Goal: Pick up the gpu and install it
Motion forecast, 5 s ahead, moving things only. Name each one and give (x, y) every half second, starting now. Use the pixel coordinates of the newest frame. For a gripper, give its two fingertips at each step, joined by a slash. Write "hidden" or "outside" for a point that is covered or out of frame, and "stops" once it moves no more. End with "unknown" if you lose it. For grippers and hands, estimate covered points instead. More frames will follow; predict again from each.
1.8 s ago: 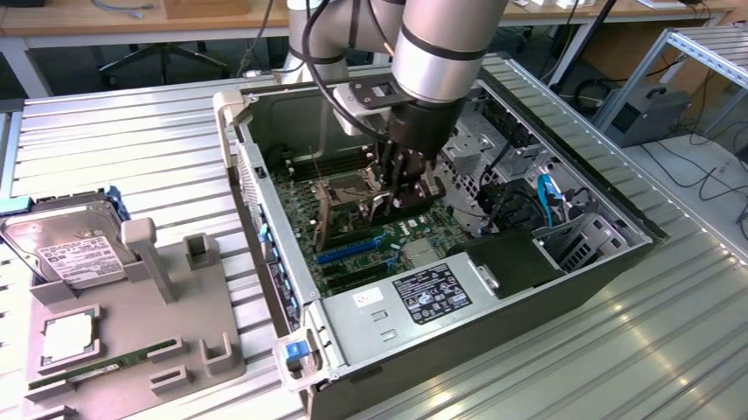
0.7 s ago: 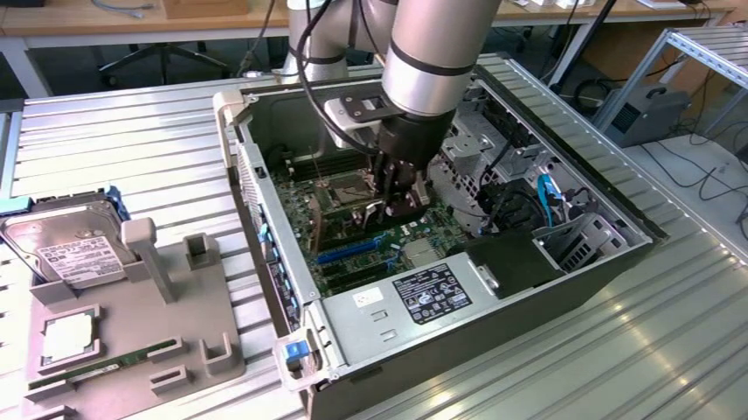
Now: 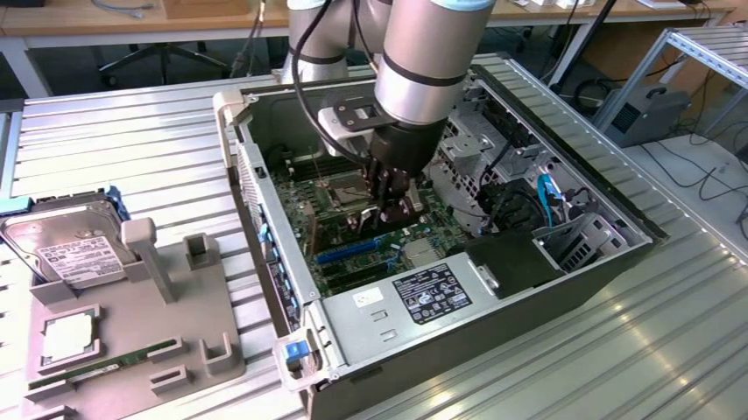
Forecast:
graphics card: (363, 225) (359, 227) (356, 228) (354, 228) (352, 228) (349, 228) (347, 227) (346, 227) stops
gripper: (376, 209)/(382, 220) (373, 210)/(378, 221) (368, 212)/(373, 222) (365, 211)/(371, 222) (365, 211)/(370, 222) (363, 212)/(368, 222) (360, 212)/(365, 222) (358, 213)/(363, 223) (356, 215)/(361, 226) stops

